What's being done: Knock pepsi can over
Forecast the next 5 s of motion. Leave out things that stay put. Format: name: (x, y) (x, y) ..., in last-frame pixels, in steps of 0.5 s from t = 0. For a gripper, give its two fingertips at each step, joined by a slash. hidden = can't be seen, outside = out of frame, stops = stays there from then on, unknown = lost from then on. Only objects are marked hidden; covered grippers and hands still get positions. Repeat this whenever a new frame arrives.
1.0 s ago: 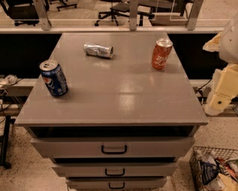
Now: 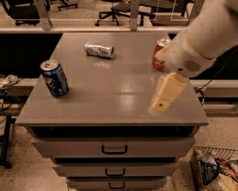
blue Pepsi can: (54, 78) (54, 78) (54, 78) (54, 78) (54, 78) (54, 78) (54, 78) (54, 78) (54, 79) (66, 74) (81, 63)
robot gripper: (154, 113)/(155, 55) (135, 109)/(139, 53) (116, 106)/(123, 50) (97, 103)/(109, 49) (79, 100)/(94, 47) (63, 98)/(81, 47) (52, 97)/(70, 52) (41, 96)/(59, 57) (40, 90)/(52, 67) (53, 83)/(63, 64) (70, 72)/(78, 54)

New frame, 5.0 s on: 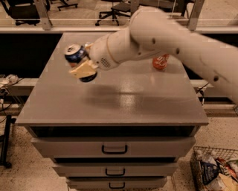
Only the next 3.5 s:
blue Pepsi can: (81, 63) (94, 64) (102, 70) (99, 74) (101, 79) (92, 81) (90, 78) (90, 77)
robot gripper: (70, 72)/(78, 54) (87, 75)/(91, 58) (98, 81)/(100, 64) (97, 86)/(99, 69) (97, 93)/(99, 73) (97, 98)/(93, 66) (97, 99)/(93, 56) (105, 98)/(104, 52)

